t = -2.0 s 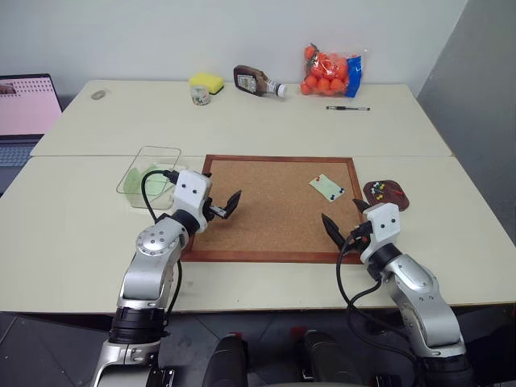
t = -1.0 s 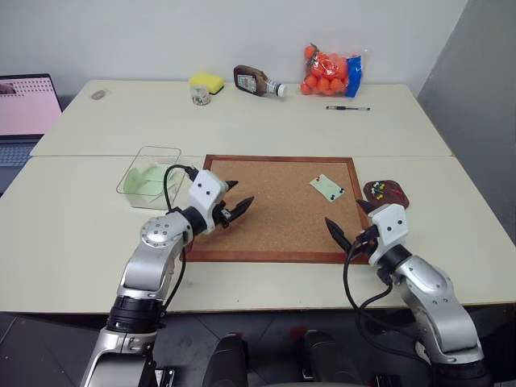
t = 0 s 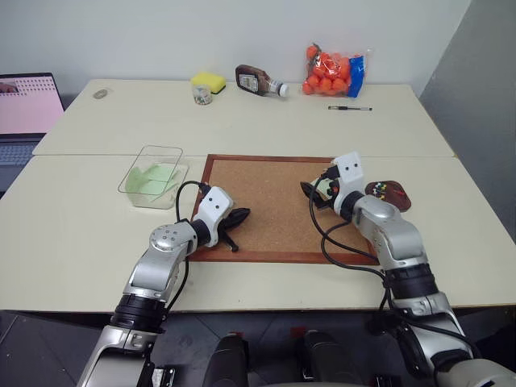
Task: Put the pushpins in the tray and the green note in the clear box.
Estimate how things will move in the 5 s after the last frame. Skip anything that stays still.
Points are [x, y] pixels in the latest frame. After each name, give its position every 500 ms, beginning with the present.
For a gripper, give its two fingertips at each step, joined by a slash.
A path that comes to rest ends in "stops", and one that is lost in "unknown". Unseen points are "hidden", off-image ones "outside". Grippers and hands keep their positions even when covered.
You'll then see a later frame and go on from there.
right gripper: [300, 182]/[331, 163] [305, 177]/[325, 167] [316, 179]/[320, 176] [319, 175]/[322, 173] [339, 169]/[342, 167] [389, 186]/[394, 183] [385, 192]/[394, 186] [381, 198]/[395, 189] [367, 197]/[385, 185] [353, 192]/[370, 181] [339, 188]/[355, 177]

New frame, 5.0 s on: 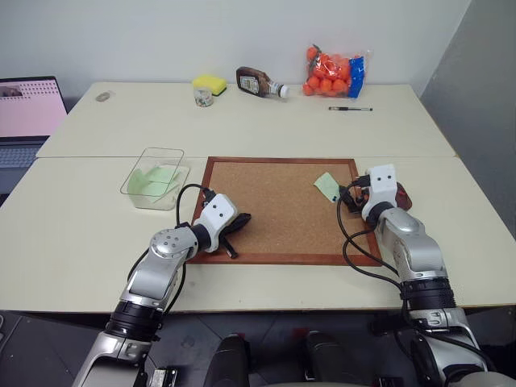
right gripper: [339, 188]/[355, 177] [340, 187]/[352, 180] [342, 188]/[345, 185] [342, 185]/[348, 182] [339, 188]/[350, 182] [341, 191]/[346, 188] [343, 193]/[347, 190] [343, 189]/[347, 186] [370, 182]/[373, 179] [389, 196]/[393, 193] [384, 198]/[399, 186]

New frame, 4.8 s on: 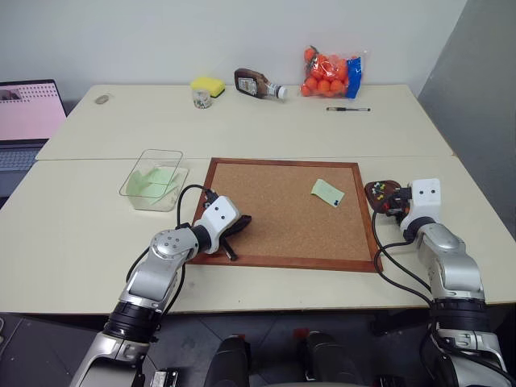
green paper note: [327, 193] [327, 193] [327, 193] [328, 192] [329, 189] [330, 180] [323, 172] [313, 168] [301, 166] [297, 166] [295, 168]
left gripper: [251, 216]/[252, 219] [250, 216]/[251, 219] [250, 216]/[251, 219] [251, 216]/[252, 219] [250, 216]/[251, 218] [252, 210]/[254, 215] [263, 181]/[272, 201] [284, 158]/[296, 185] [292, 152]/[304, 177] [294, 158]/[301, 171] [296, 164]/[298, 167]
right gripper: [385, 200]/[396, 191] [383, 195]/[404, 179] [348, 198]/[366, 188] [329, 201]/[341, 196] [333, 195]/[338, 192] [333, 179]/[336, 176] [328, 172]/[330, 168] [317, 165]/[320, 162] [309, 162]/[311, 159] [306, 161]/[308, 158] [303, 160]/[306, 156]

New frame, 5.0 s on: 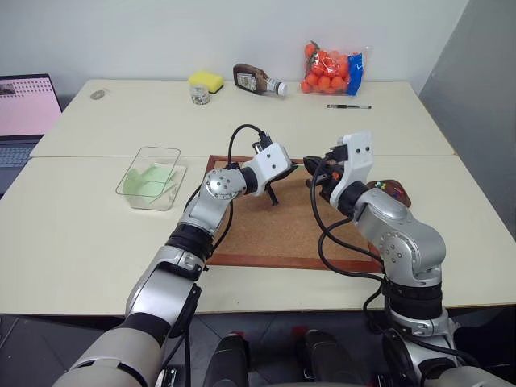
green paper note: [295, 168] [295, 169] [295, 171] [295, 171] [294, 171] [292, 170] [256, 140] [184, 129] [132, 145] [141, 168] [153, 178]
left gripper: [296, 164]/[298, 167] [292, 167]/[294, 169] [289, 169]/[290, 172] [288, 170]/[289, 173] [287, 171]/[289, 174] [286, 170]/[287, 173] [250, 143]/[253, 145] [180, 135]/[184, 137] [129, 153]/[133, 154] [118, 161]/[137, 162] [140, 150]/[176, 153]
right gripper: [303, 160]/[306, 156] [341, 175]/[343, 171] [378, 190]/[381, 186] [385, 196]/[391, 191] [382, 199]/[393, 190] [377, 200]/[397, 186] [373, 193]/[387, 180] [322, 196]/[332, 177] [266, 201]/[277, 175] [259, 200]/[270, 173] [278, 190]/[293, 168]

